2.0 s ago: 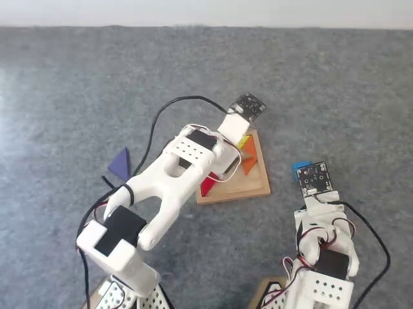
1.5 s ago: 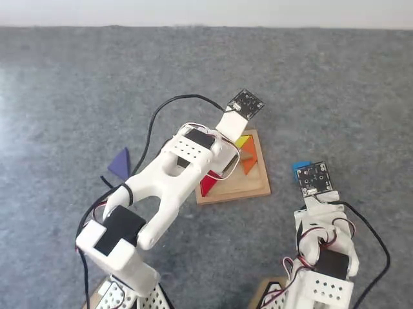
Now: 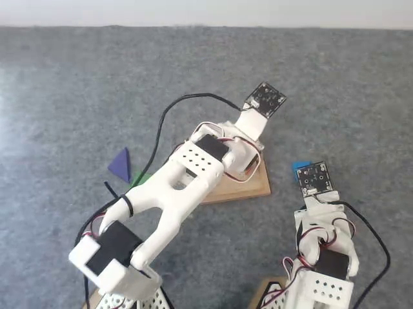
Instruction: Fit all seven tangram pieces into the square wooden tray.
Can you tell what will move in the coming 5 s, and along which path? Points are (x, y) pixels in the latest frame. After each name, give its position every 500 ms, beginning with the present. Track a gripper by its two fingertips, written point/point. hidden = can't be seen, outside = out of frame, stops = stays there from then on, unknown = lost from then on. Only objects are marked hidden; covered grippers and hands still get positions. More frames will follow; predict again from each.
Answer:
left gripper: (247, 153)/(252, 158) (252, 154)/(258, 159) (248, 152)/(254, 157) (237, 148)/(243, 153) (241, 144)/(247, 149) (243, 146)/(248, 151) (240, 147)/(246, 152) (237, 148)/(243, 153) (230, 148)/(236, 153) (212, 145)/(219, 149) (205, 140)/(212, 143)

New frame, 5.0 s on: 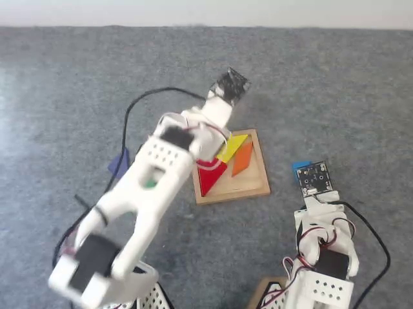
small tan triangle: hidden (210, 142) hidden hidden (210, 142) (210, 142) hidden hidden (213, 145) (219, 148) (230, 155)
left gripper: (205, 140)/(212, 143) (225, 165)/(232, 169) (238, 159)/(244, 164) (245, 143)/(252, 147) (221, 169)/(227, 173) (223, 167)/(230, 171) (233, 156)/(240, 161) (236, 148)/(243, 152) (201, 139)/(208, 142) (200, 142)/(208, 144) (210, 145)/(217, 148)

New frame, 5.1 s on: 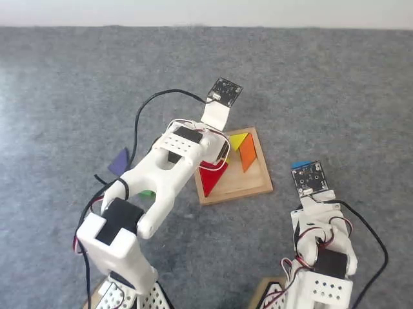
left gripper: (212, 145)/(219, 149) (218, 149)/(225, 152) (230, 154)/(236, 158) (230, 159)/(236, 163) (225, 168)/(231, 172) (221, 175)/(228, 179) (222, 173)/(228, 177) (215, 166)/(221, 170) (172, 163)/(180, 166) (110, 164)/(120, 163) (106, 157)/(123, 154)

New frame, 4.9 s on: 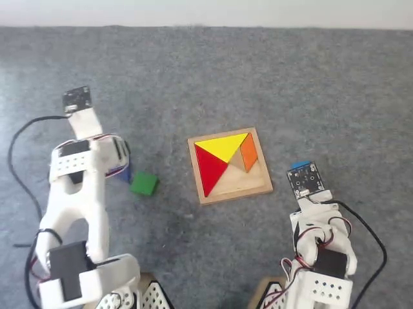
green square: (144, 184) (144, 184) (144, 184) (147, 185) (150, 185) (154, 186) hidden hidden hidden (233, 178) (234, 177)
left gripper: (105, 158)/(119, 154) (114, 154)/(139, 151) (127, 165)/(155, 168) (132, 171)/(159, 176) (137, 176)/(163, 183) (143, 181)/(167, 191) (179, 174)/(202, 187) (216, 168)/(237, 182) (223, 166)/(245, 182) (222, 164)/(249, 182) (199, 151)/(226, 160)

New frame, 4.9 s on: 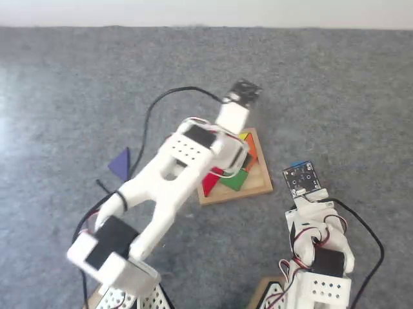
purple triangle: (121, 165) (121, 165) (119, 167) (119, 169) (120, 170) (118, 171) (120, 175) (140, 177) (184, 174) (228, 172) (245, 170)
left gripper: (221, 154)/(247, 167) (114, 137)/(142, 135) (106, 156)/(133, 153) (106, 165)/(129, 162) (105, 163)/(124, 162) (100, 167)/(121, 166) (112, 170)/(130, 170) (136, 169)/(148, 170) (181, 166)/(193, 170) (226, 163)/(237, 170) (239, 157)/(251, 165)
right gripper: (298, 208)/(305, 206) (298, 208)/(305, 206) (298, 208)/(305, 206) (297, 208)/(305, 206) (297, 208)/(305, 206) (297, 208)/(305, 206) (297, 208)/(305, 206) (300, 208)/(307, 206) (306, 208)/(313, 207) (311, 208)/(318, 208) (314, 208)/(321, 208)

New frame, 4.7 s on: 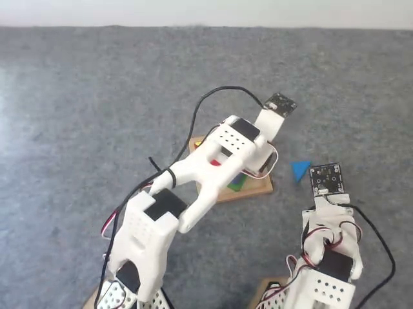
purple triangle: (245, 171) (246, 170) (246, 170) (246, 170) (249, 171) (259, 177) (259, 177) hidden hidden hidden hidden
left gripper: (244, 162)/(255, 170) (236, 153)/(248, 161) (227, 151)/(238, 158) (216, 159)/(223, 162) (234, 167)/(241, 171) (247, 173)/(254, 177) (257, 176)/(263, 180) (258, 178)/(264, 182) (254, 179)/(261, 183) (253, 177)/(259, 181) (254, 174)/(261, 179)

